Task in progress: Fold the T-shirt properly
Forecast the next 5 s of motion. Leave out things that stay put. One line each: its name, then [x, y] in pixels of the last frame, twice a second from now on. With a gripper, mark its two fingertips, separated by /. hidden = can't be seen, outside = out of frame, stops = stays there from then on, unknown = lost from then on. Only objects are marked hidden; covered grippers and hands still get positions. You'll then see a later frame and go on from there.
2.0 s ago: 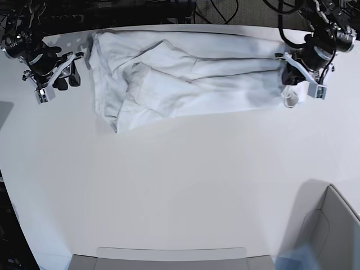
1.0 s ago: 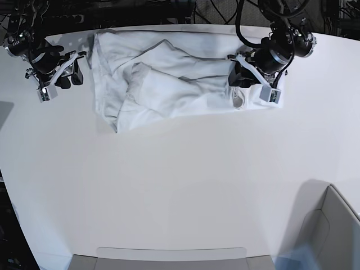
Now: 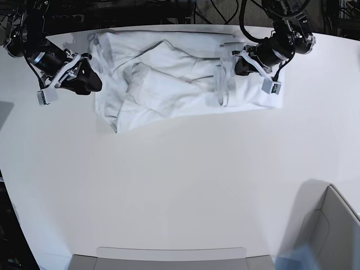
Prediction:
white T-shirt: [181, 76] [181, 76] [182, 76] [184, 78] [186, 81] [146, 105] [122, 124] [127, 127] [132, 124] [137, 121] [137, 121]
robot's left gripper: [229, 69]/[229, 69] [230, 69]/[229, 69] [230, 69]/[229, 69] [229, 67]/[229, 67] [229, 67]/[229, 67] [217, 80]/[217, 80] [244, 72]/[244, 72] [243, 71]/[243, 71] [241, 68]/[241, 68] [240, 66]/[240, 66] [240, 79]/[240, 79]
robot's right gripper: [95, 89]/[86, 90] [100, 76]/[88, 77] [102, 82]/[93, 81] [142, 80]/[132, 81] [143, 95]/[139, 96] [86, 120]/[83, 120] [58, 148]/[55, 149] [120, 150]/[117, 153] [147, 124]/[141, 132] [173, 142]/[164, 152] [129, 170]/[129, 170]

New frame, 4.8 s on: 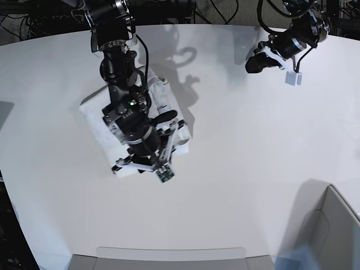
white T-shirt: [137, 121] [137, 121] [140, 122] [148, 125] [157, 130] [166, 135] [170, 138] [172, 134] [187, 127] [196, 133] [247, 152]
robot's left gripper: [241, 67]/[241, 67] [204, 92]/[204, 92] [141, 64]/[141, 63] [161, 94]/[160, 94] [193, 145]/[193, 145] [152, 104]/[152, 104] [164, 125]/[164, 125] [149, 128]/[149, 128] [165, 124]/[165, 124] [158, 106]/[158, 105] [219, 115]/[219, 115]
robot's right gripper: [169, 162]/[160, 167] [83, 143]/[83, 143] [75, 134]/[75, 134] [104, 116]/[104, 116] [91, 138]/[91, 138] [112, 128]/[112, 128] [94, 133]/[94, 133] [79, 112]/[79, 112] stops

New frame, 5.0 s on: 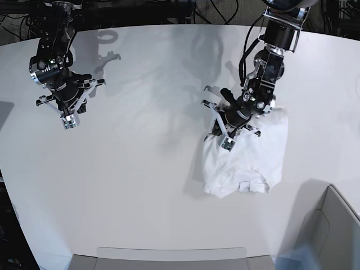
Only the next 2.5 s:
white T-shirt: [246, 152] [260, 155] [269, 157] stops
robot's left gripper: [217, 114]/[217, 114] [250, 142]/[250, 142] [252, 99]/[252, 99] [279, 19]/[279, 19] outside outside
robot's right gripper: [80, 110]/[80, 110] [82, 115]/[81, 115] [90, 71]/[90, 71] [64, 4]/[64, 4] outside outside

